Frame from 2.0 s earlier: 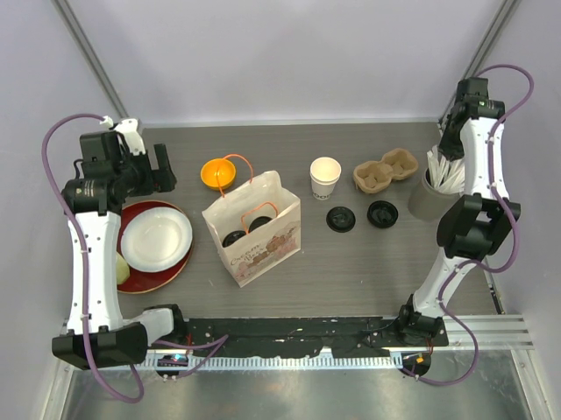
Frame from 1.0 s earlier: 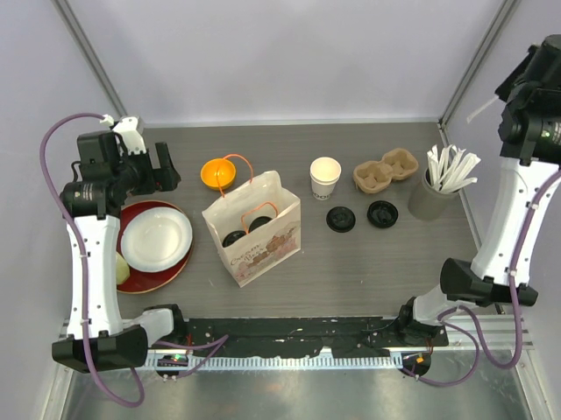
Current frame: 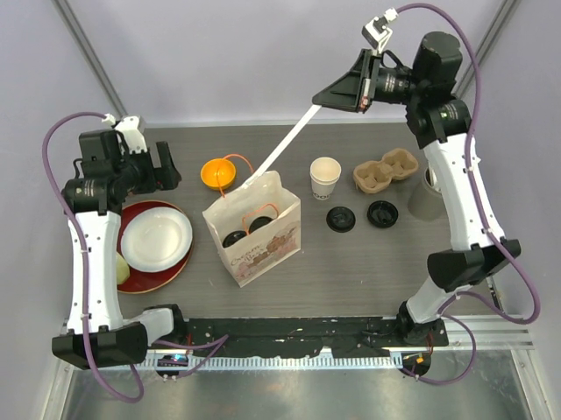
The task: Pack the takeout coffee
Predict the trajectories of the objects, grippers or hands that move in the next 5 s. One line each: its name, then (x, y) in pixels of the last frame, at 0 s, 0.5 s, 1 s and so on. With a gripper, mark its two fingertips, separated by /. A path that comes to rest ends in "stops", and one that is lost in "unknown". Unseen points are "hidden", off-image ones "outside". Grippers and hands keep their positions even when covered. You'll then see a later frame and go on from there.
white paper-wrapped straw: (280, 146) (280, 166) (272, 194) stops
white paper-wrapped straw: hidden hidden (442, 173) (442, 173) (442, 173) (442, 173) (442, 173) (441, 174) (446, 161) (478, 121) (354, 103)
robot's right gripper: (314, 101)/(314, 101) (304, 127)/(304, 127) (266, 163)/(281, 157) (380, 93)/(404, 102) (439, 149)/(453, 152) (436, 183)/(453, 188) (436, 184)/(444, 186) (439, 186)/(439, 186) (460, 153)/(460, 153) (486, 126)/(486, 126) (367, 76)/(367, 76)

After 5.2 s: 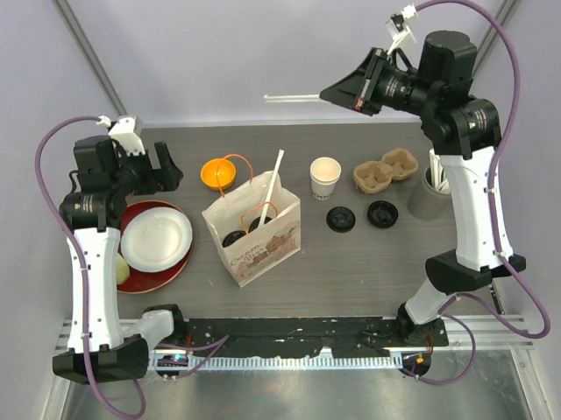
white paper-wrapped straw: (295, 98) (283, 146) (273, 188) (250, 215) (255, 213) stops
robot's left gripper: (149, 175)/(181, 172) (151, 176)/(183, 173) (152, 177)/(184, 174) (152, 177)/(183, 174) (151, 177)/(183, 174) (151, 177)/(183, 174) (151, 182)/(183, 179) (130, 211)/(163, 199) (159, 222)/(191, 222) (167, 228)/(197, 230) (163, 226)/(195, 228)
robot's right gripper: (323, 94)/(323, 94) (303, 138)/(303, 138) (296, 168)/(296, 168) (270, 188)/(270, 188) (270, 174)/(280, 178) (287, 153)/(305, 158) (284, 149)/(308, 156) (373, 147)/(407, 150) (379, 198)/(410, 201) (383, 209)/(414, 215) (382, 211)/(413, 216)

